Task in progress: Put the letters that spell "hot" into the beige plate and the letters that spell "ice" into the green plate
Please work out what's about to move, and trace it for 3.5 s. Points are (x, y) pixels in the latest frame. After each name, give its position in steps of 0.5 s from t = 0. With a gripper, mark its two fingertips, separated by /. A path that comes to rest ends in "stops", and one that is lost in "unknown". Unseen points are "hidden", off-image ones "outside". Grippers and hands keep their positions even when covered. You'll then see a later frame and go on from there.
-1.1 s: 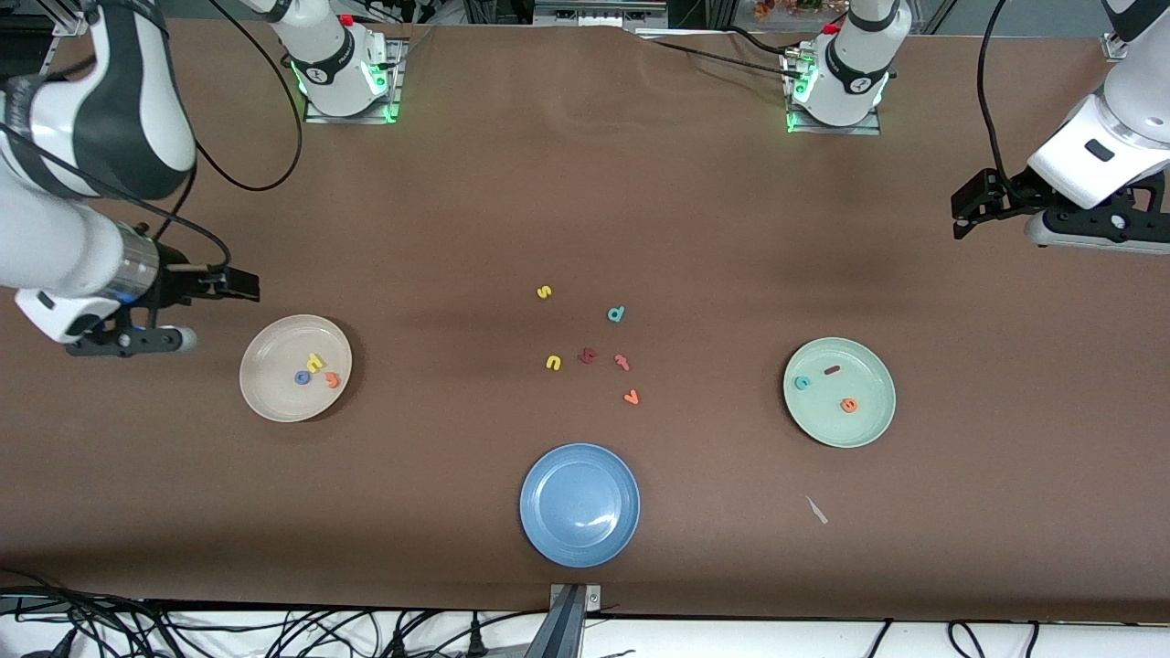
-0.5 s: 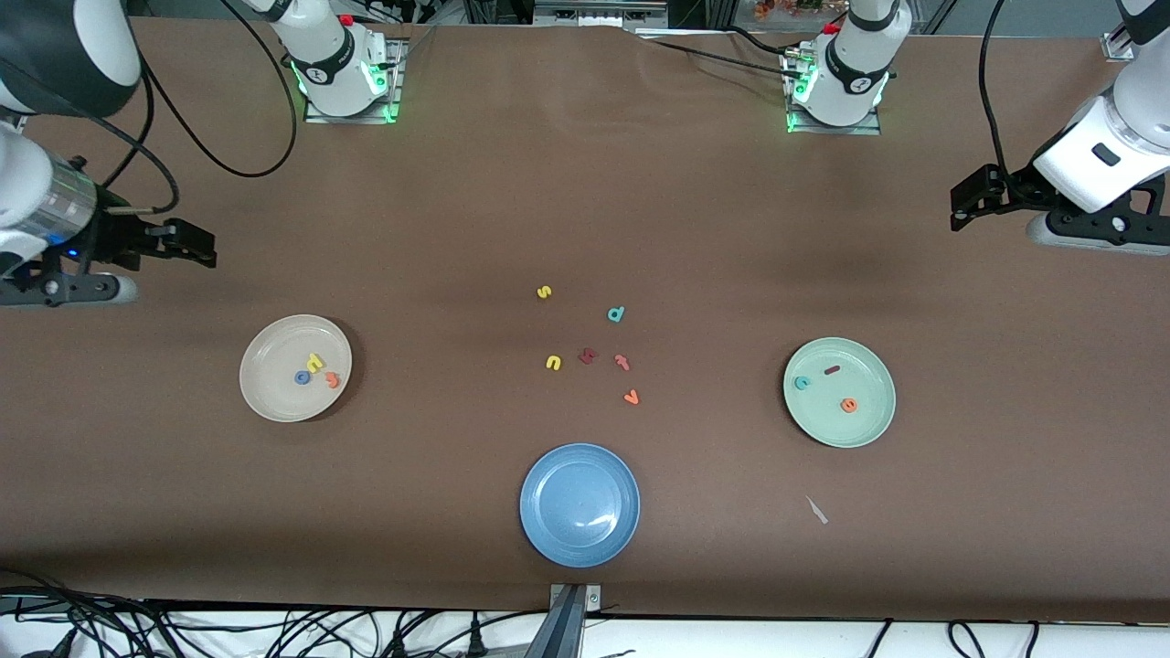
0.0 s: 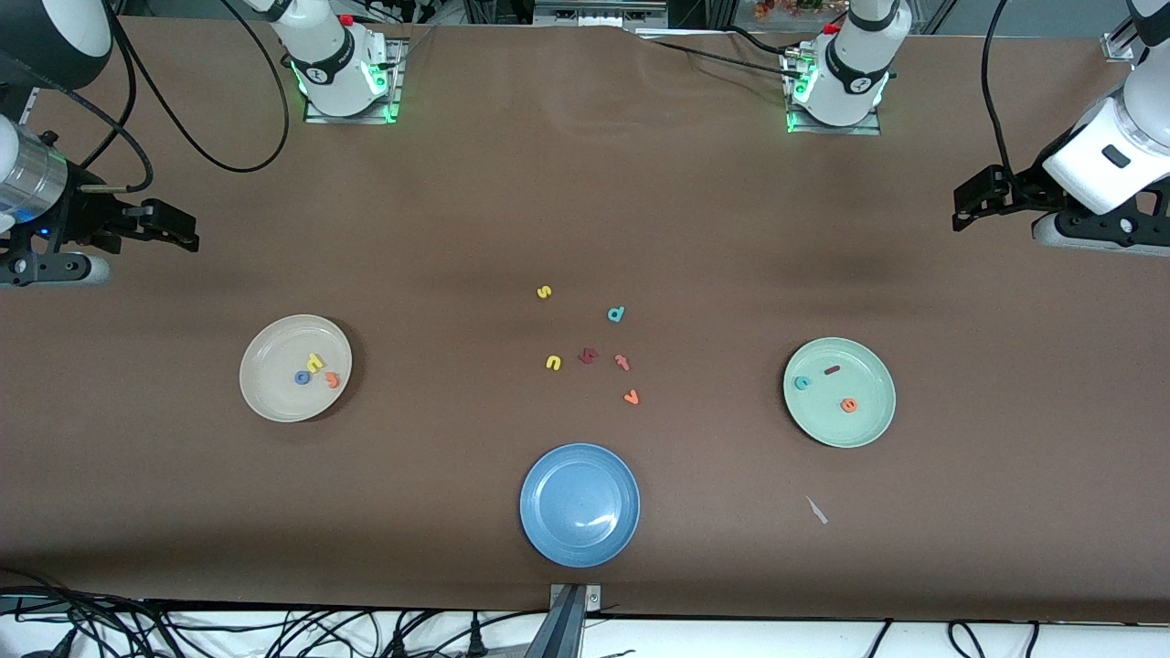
robot's right gripper: (123, 247)/(194, 245) (126, 240)/(193, 239) (122, 237)/(188, 237) (110, 226)/(178, 226) stops

